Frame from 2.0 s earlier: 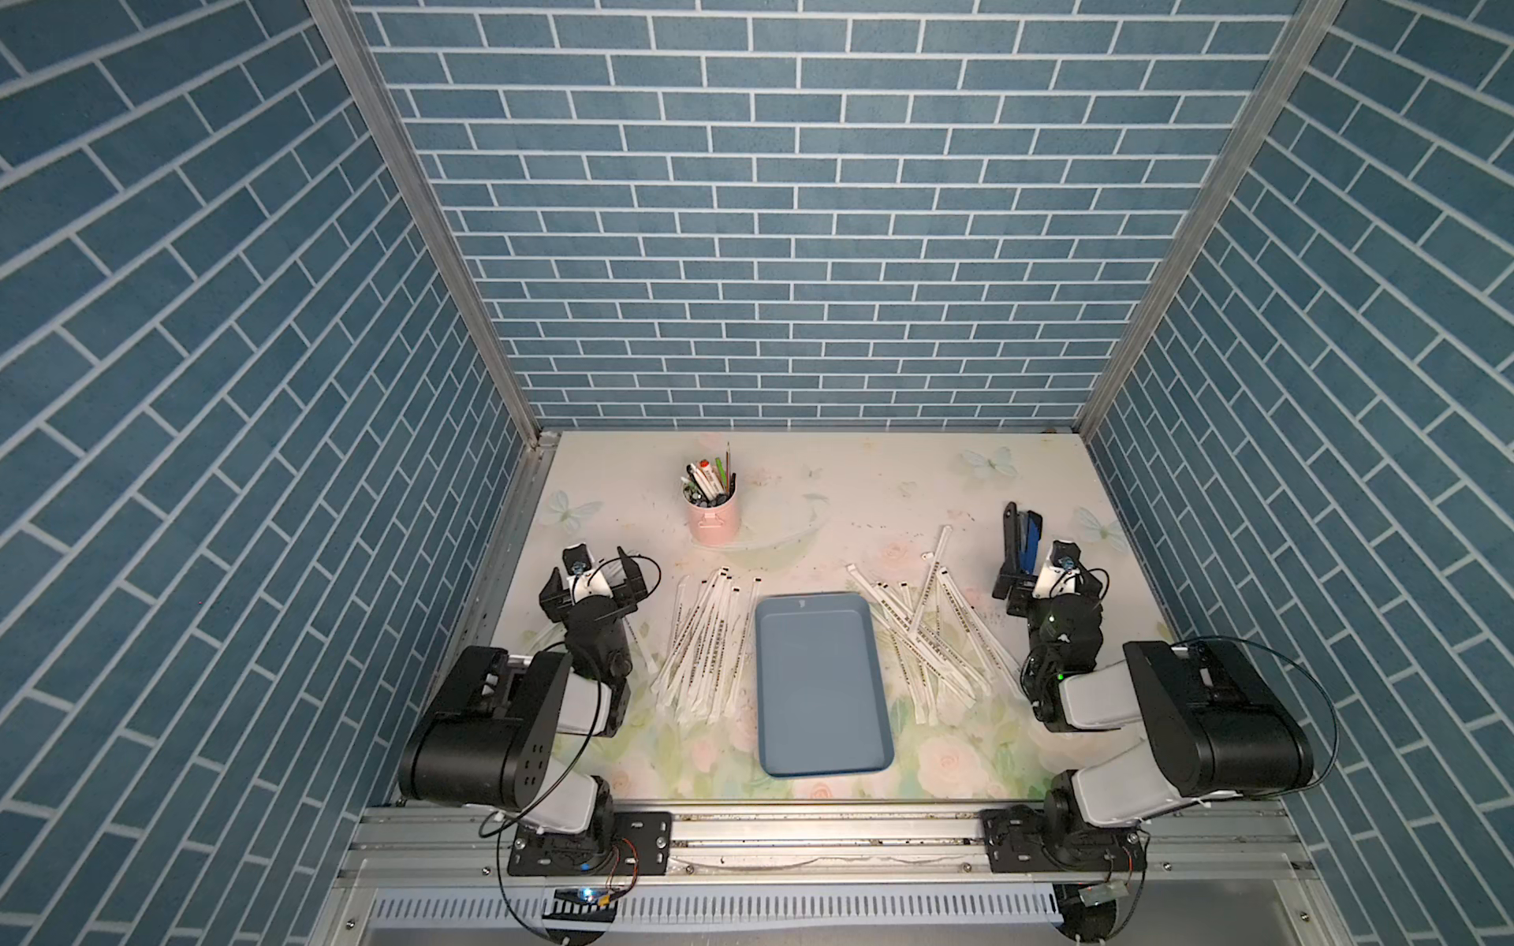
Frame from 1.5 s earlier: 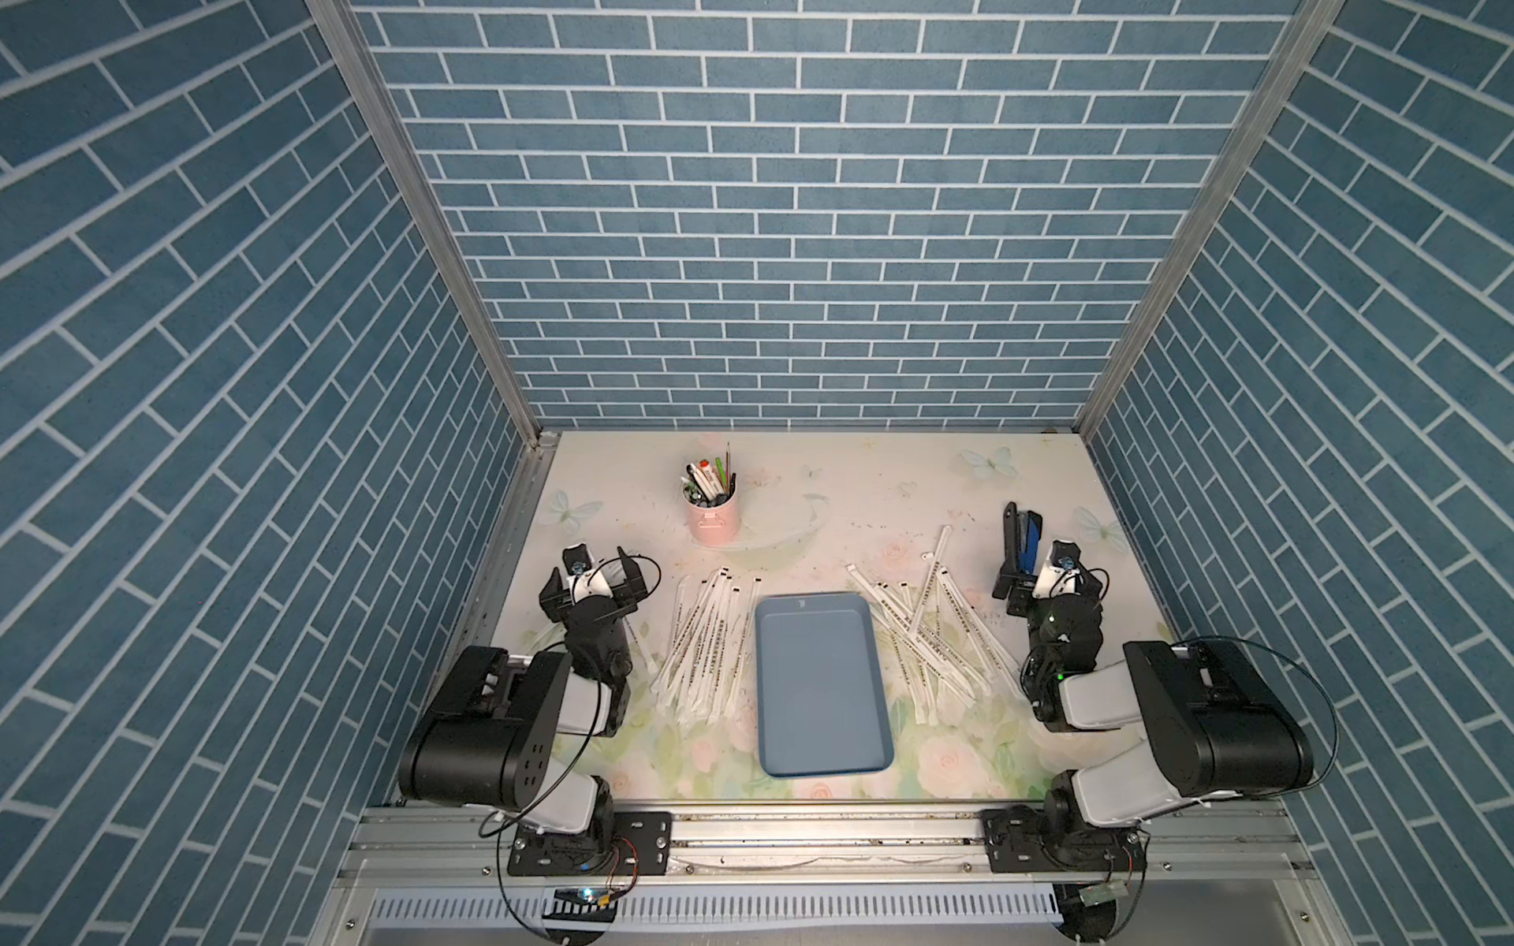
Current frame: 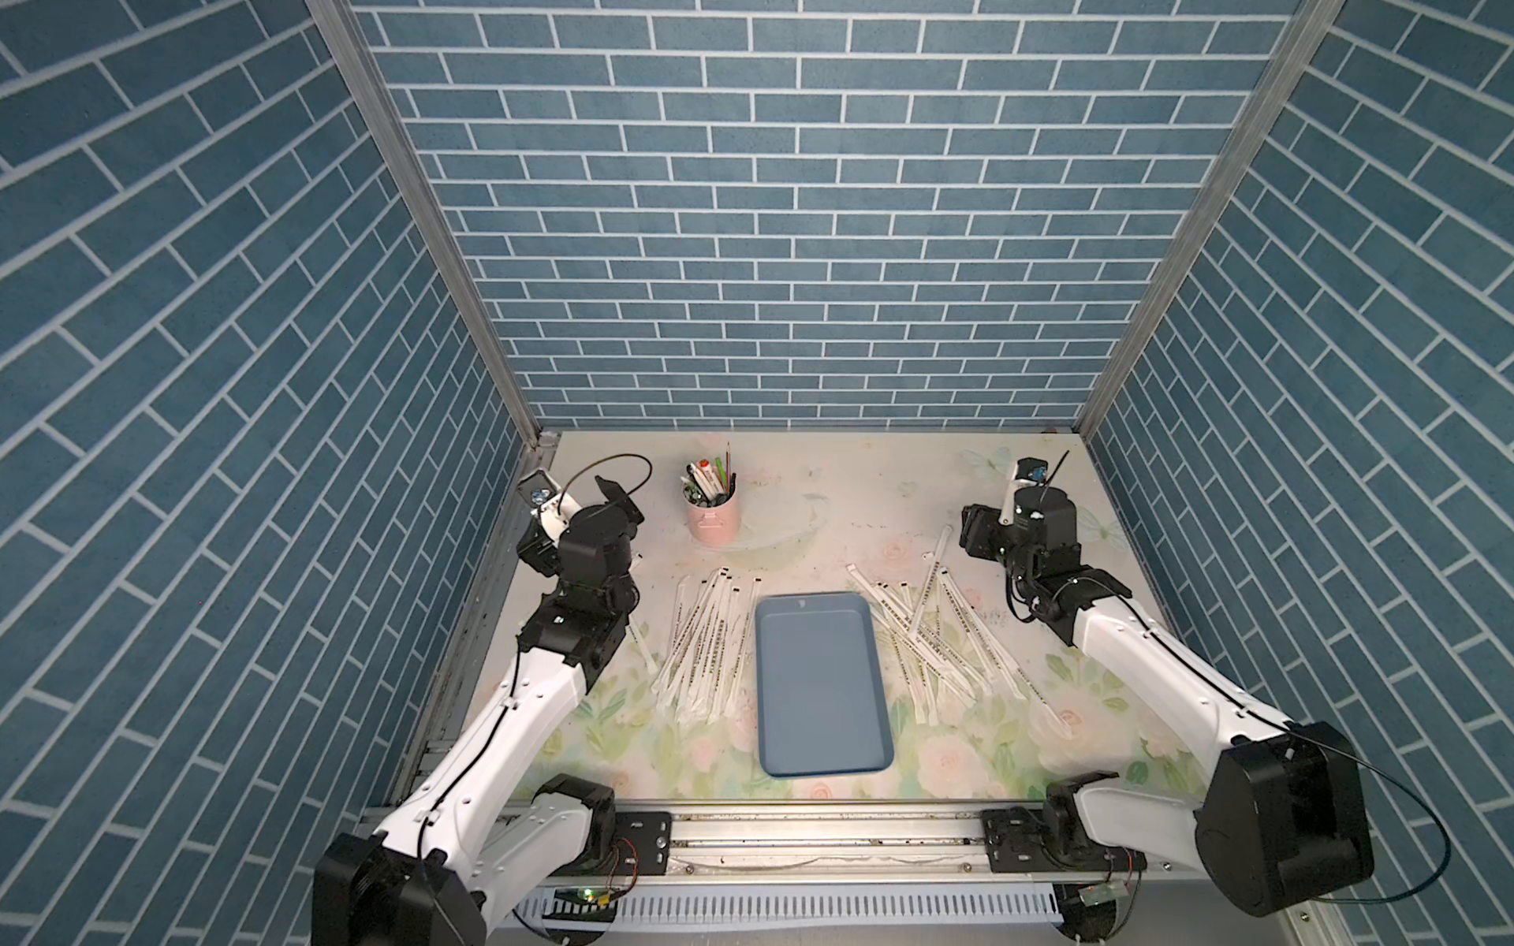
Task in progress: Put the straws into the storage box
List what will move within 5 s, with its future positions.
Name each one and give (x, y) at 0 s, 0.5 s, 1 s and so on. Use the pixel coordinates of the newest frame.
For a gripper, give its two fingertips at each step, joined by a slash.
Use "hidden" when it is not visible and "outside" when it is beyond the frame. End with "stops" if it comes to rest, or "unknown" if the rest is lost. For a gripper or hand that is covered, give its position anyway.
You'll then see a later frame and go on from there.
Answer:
paper-wrapped straw: (927, 584) (927, 584) (927, 584) (927, 584) (916, 565) (809, 620) (784, 670) (769, 683) stops
robot's left gripper: (540, 519)/(601, 481) (615, 558)/(672, 540) (701, 587)/(757, 583) (705, 589)/(759, 583) (696, 584)/(748, 574) (685, 589)/(731, 576) (698, 582)/(742, 570) (699, 589)/(742, 578) (697, 588)/(741, 577) (693, 590)/(737, 579) (677, 591)/(721, 582)
robot's right gripper: (964, 509)/(999, 517) (934, 560)/(956, 564) (920, 580)/(938, 584) (922, 591)/(929, 593) (917, 575)/(918, 575) (802, 634)/(803, 634) (784, 687)/(785, 687) (764, 695)/(765, 696) (767, 700)/(773, 703) (762, 689)/(774, 693) (766, 672)/(775, 673)

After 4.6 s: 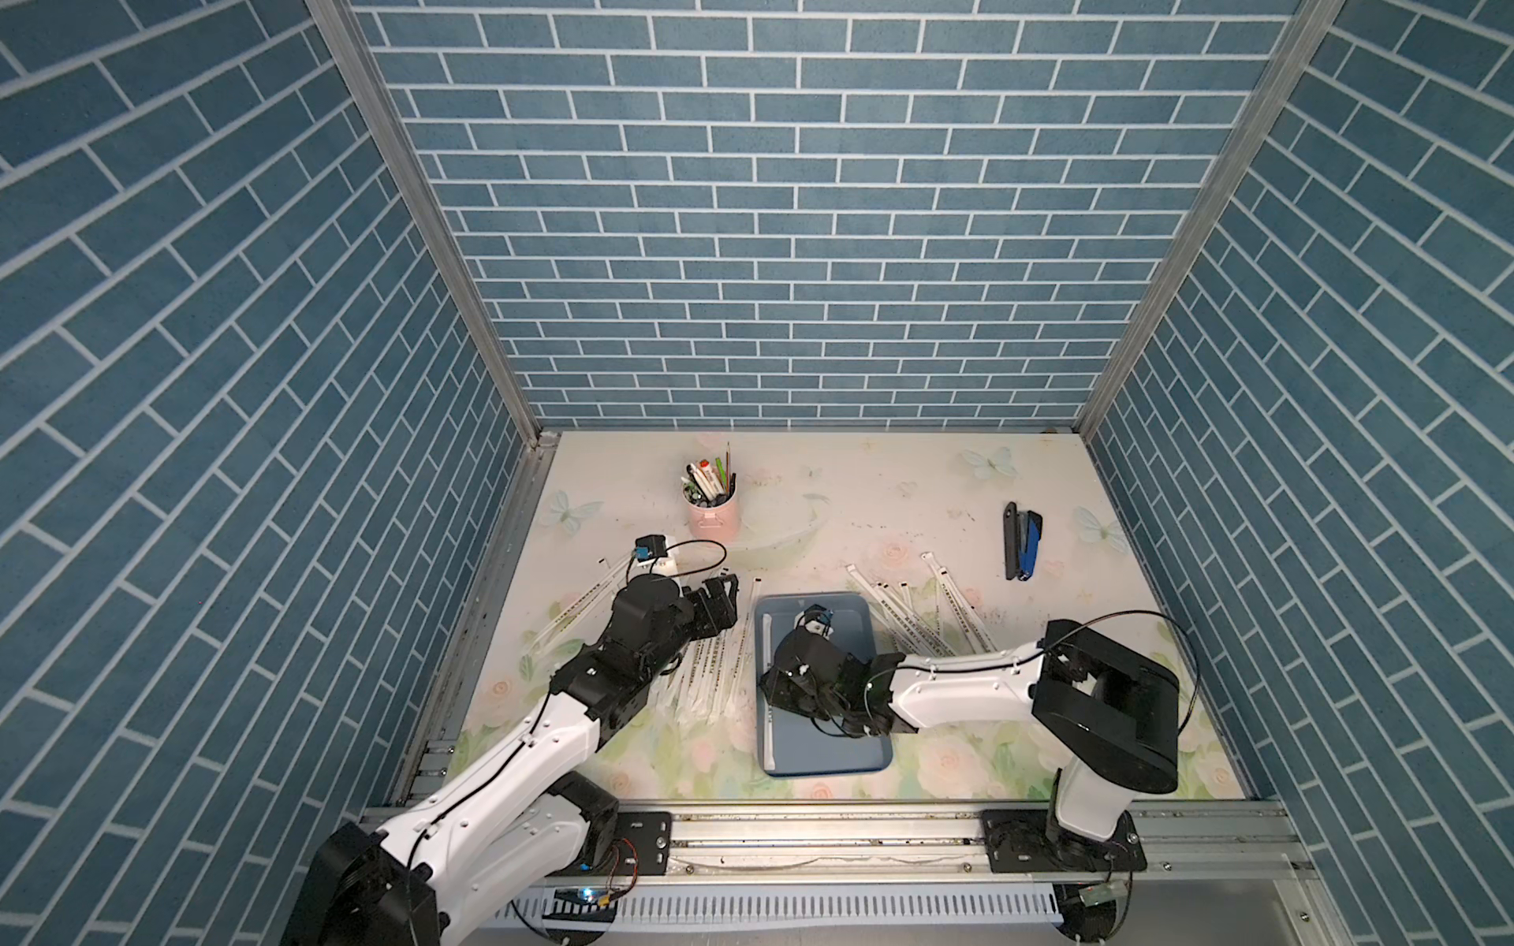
paper-wrapped straw: (979, 629) (979, 629) (979, 629) (979, 629) (978, 629) (975, 629) (968, 626) (939, 626) (858, 635) (811, 667) (799, 677)
robot's left gripper: (692, 590)/(736, 579) (672, 587)/(716, 577) (695, 588)/(748, 582) (724, 589)/(776, 586) (732, 587)/(783, 584) (731, 588)/(782, 586) (731, 588)/(781, 585) (725, 590)/(775, 586) (718, 595)/(765, 589) (701, 602)/(748, 595) (698, 602)/(745, 596)
robot's right gripper: (761, 682)/(773, 686) (778, 657)/(787, 658) (949, 579)/(966, 582) (978, 623)/(988, 625) (974, 628)/(986, 629) (974, 628)/(977, 628) (966, 616)/(971, 616) (947, 616)/(951, 616) (863, 612)/(865, 612) (806, 652)/(807, 652) (796, 666)/(799, 666)

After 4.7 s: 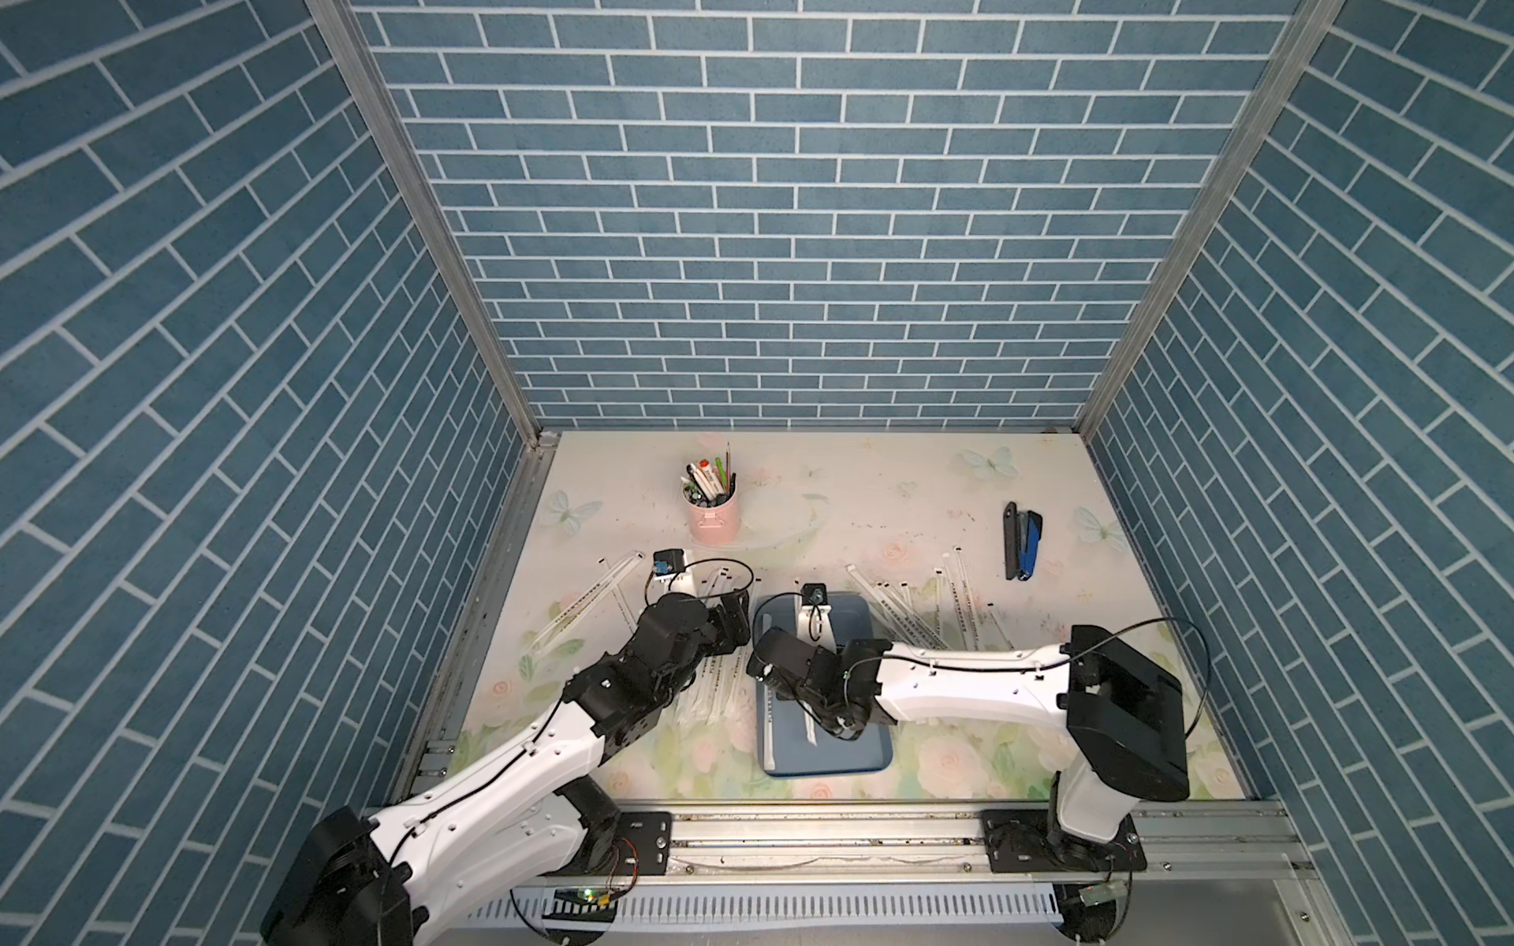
paper-wrapped straw: (804, 672) (796, 679) (787, 687) stops
robot's left gripper: (700, 601)/(747, 595) (695, 604)/(743, 597) (690, 606)/(738, 600) (690, 606)/(738, 600) (691, 606)/(739, 601) (695, 603)/(742, 598) (631, 595)/(653, 585) (625, 610)/(637, 604) (621, 616)/(637, 607) (631, 618)/(637, 615) (648, 612)/(653, 610)
robot's right gripper: (798, 656)/(800, 655) (795, 674)/(798, 674) (785, 683)/(790, 682) (776, 682)/(787, 682) (770, 684)/(776, 683) (769, 675)/(782, 674) (823, 612)/(836, 611) stops

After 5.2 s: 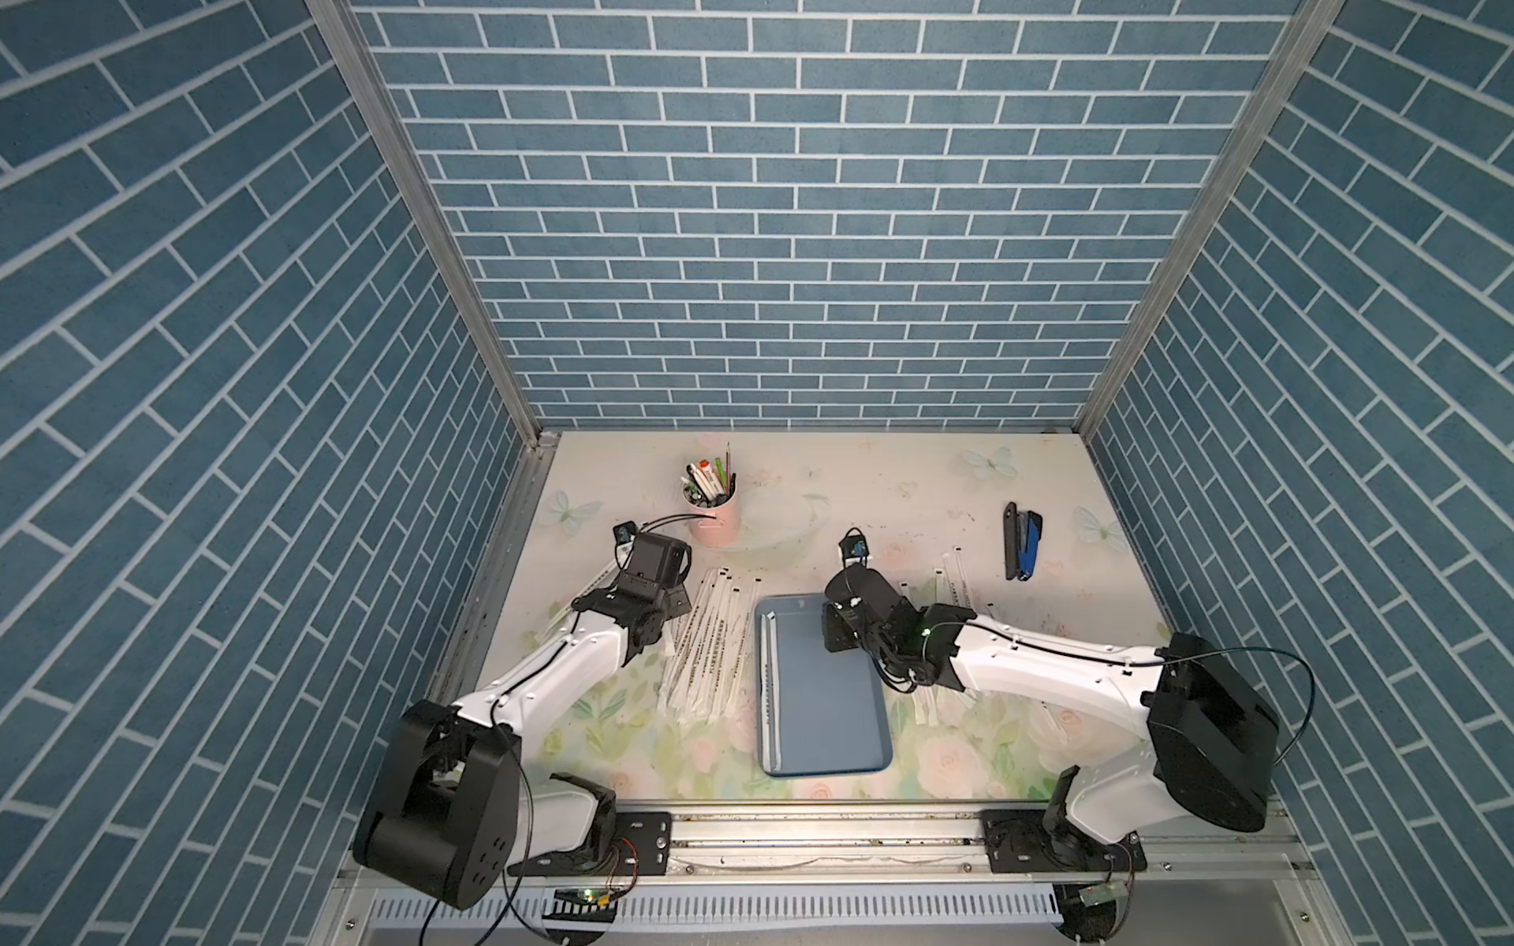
paper-wrapped straw: (660, 603) (681, 629) (684, 648) (684, 648) (684, 648) (684, 648) (681, 648) (681, 648) (681, 648) (683, 646) (718, 626)
robot's left gripper: (655, 593)/(660, 591) (686, 602)/(689, 601) (746, 629)/(748, 628) (661, 638)/(681, 630) (666, 635)/(682, 629) (673, 631)/(683, 629) (679, 623)/(681, 623) (672, 624)/(684, 620) (675, 633)/(684, 630) (680, 631)/(682, 630) (706, 595)/(708, 595)

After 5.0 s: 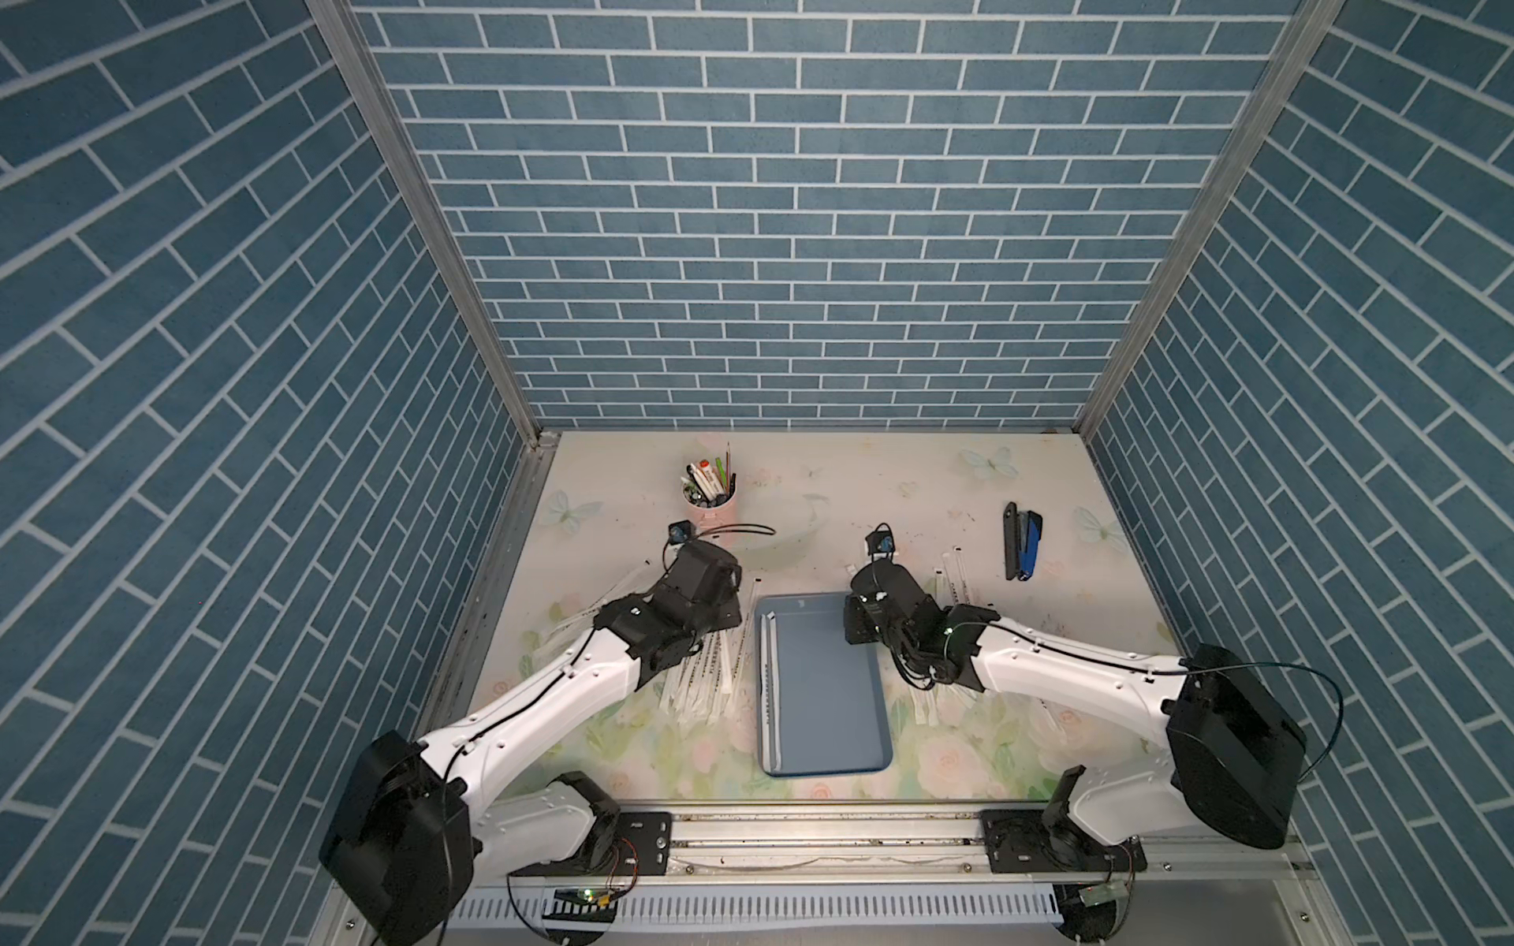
paper-wrapped straw: (722, 624) (790, 679) (790, 691) stops
robot's left gripper: (715, 595)/(717, 595) (800, 659)/(802, 659) (787, 669)/(789, 669) (782, 670)/(784, 669) (782, 670)/(784, 670) (780, 670)/(786, 669) (770, 662)/(794, 661) (760, 611)/(802, 608) (743, 593)/(789, 590) (747, 600)/(792, 597) (758, 604)/(801, 603)
robot's right gripper: (849, 599)/(859, 598) (870, 577)/(881, 577) (873, 580)/(883, 580) (872, 580)/(883, 580) (872, 580)/(883, 580) (872, 580)/(882, 580) (878, 580)/(889, 580) (977, 585)/(993, 589) (1010, 625)/(1043, 643) (1012, 633)/(1042, 653) (992, 642)/(1017, 655)

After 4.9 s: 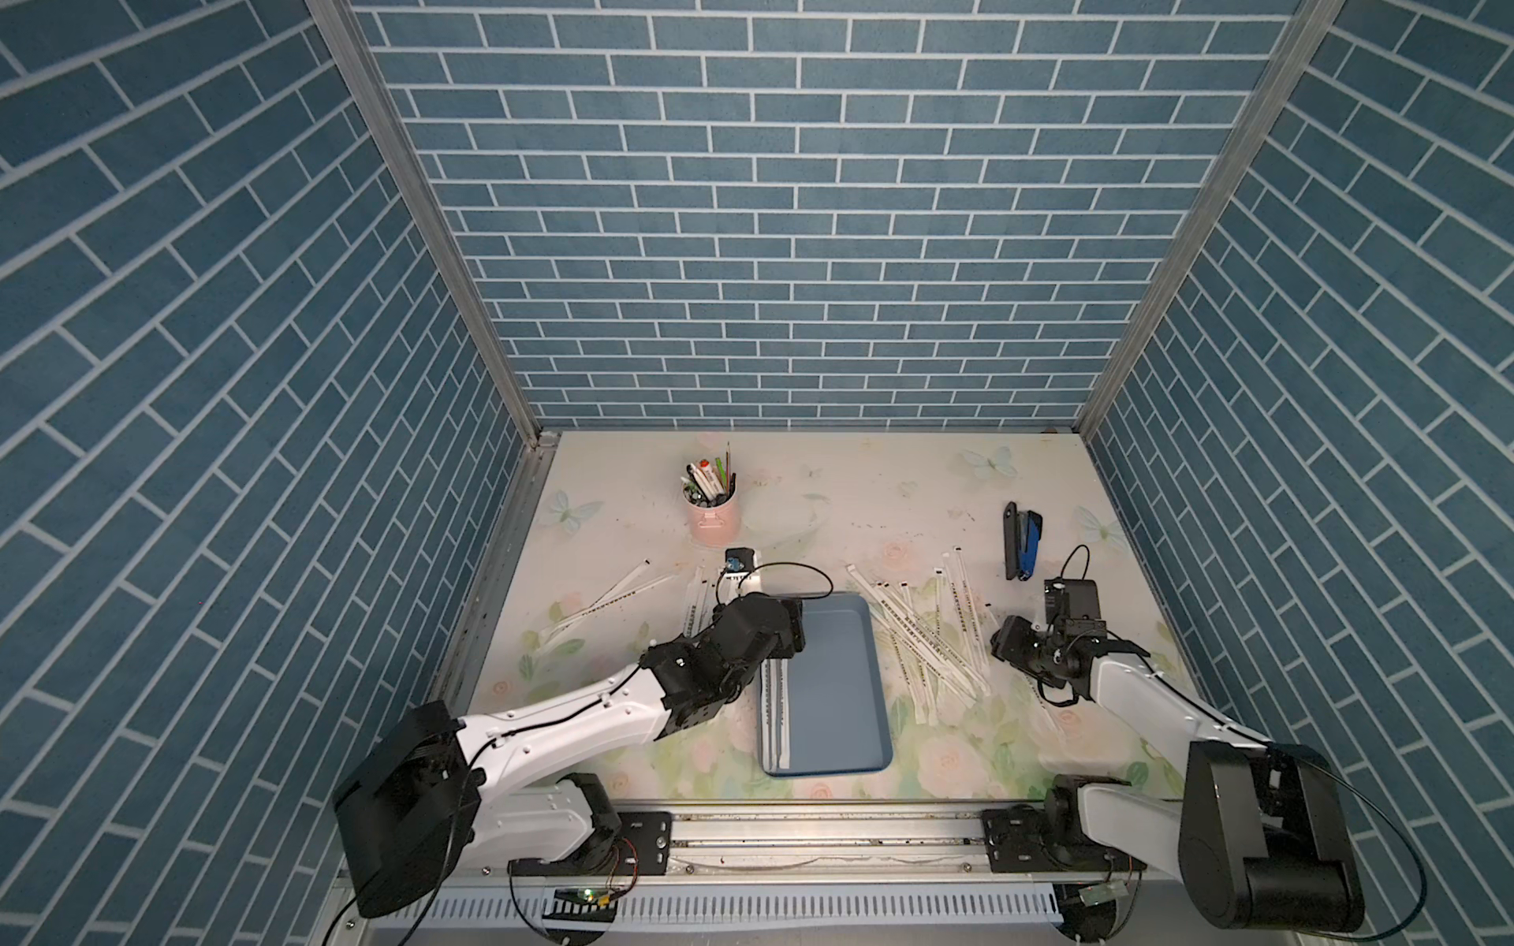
paper-wrapped straw: (1022, 667) (1020, 665) (1012, 662) (986, 639) (877, 654) (807, 683) (798, 690) stops
robot's left gripper: (756, 604)/(800, 602) (759, 604)/(802, 603) (759, 604)/(802, 602) (749, 600)/(792, 597) (702, 600)/(741, 590) (689, 612)/(728, 600) (694, 613)/(732, 602) (695, 614)/(732, 603) (699, 610)/(737, 601) (714, 600)/(761, 596) (705, 600)/(749, 592)
robot's right gripper: (993, 639)/(1021, 655) (998, 641)/(1015, 649) (1009, 634)/(1012, 635) (998, 630)/(999, 631) (846, 609)/(847, 609) (801, 649)/(802, 649) (790, 654)/(791, 654) (784, 653)/(792, 655) (796, 637)/(806, 639) (967, 587)/(978, 589) (971, 614)/(985, 616)

